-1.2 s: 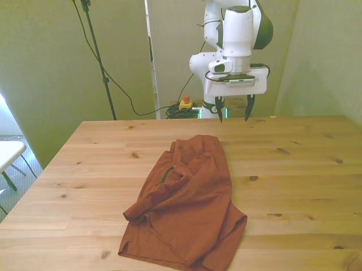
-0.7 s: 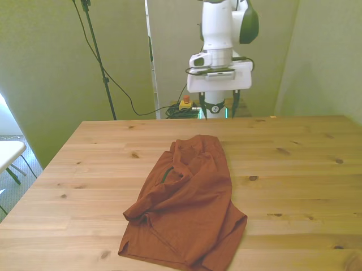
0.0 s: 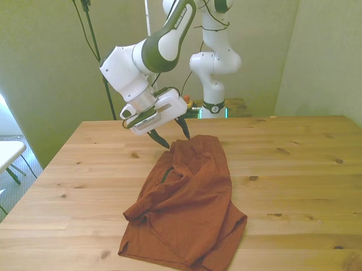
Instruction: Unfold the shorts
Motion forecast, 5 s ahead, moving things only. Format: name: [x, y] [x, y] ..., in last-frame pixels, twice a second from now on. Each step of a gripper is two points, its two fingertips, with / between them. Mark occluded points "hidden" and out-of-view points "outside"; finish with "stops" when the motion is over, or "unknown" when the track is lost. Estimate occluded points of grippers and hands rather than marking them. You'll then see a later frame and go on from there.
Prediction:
rust-brown shorts: [187, 207] [187, 207] [188, 207] [188, 206] [189, 205] [191, 203] [193, 203] stops
gripper: [169, 145]/[188, 138] [178, 149]/[197, 139] [184, 146]/[196, 140] [188, 144]/[192, 141] [204, 136]/[204, 136] [237, 130]/[237, 130] [249, 134]/[251, 132] [260, 133]/[272, 125] [172, 150]/[199, 146] [154, 179]/[174, 185] [151, 187]/[171, 195]

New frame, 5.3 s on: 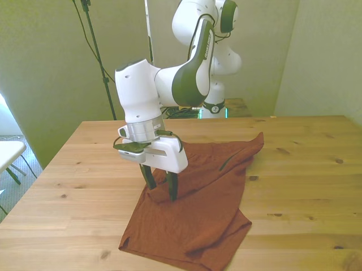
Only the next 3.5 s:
rust-brown shorts: [195, 203] [195, 203] [195, 203] [204, 205] [214, 207] [224, 209] stops
gripper: [159, 193]/[176, 199] [166, 196]/[176, 200] [187, 195]/[188, 195] [242, 202]/[242, 202] [306, 220]/[306, 220] [325, 220]/[332, 219] [274, 186]/[300, 186] [246, 147]/[277, 145]

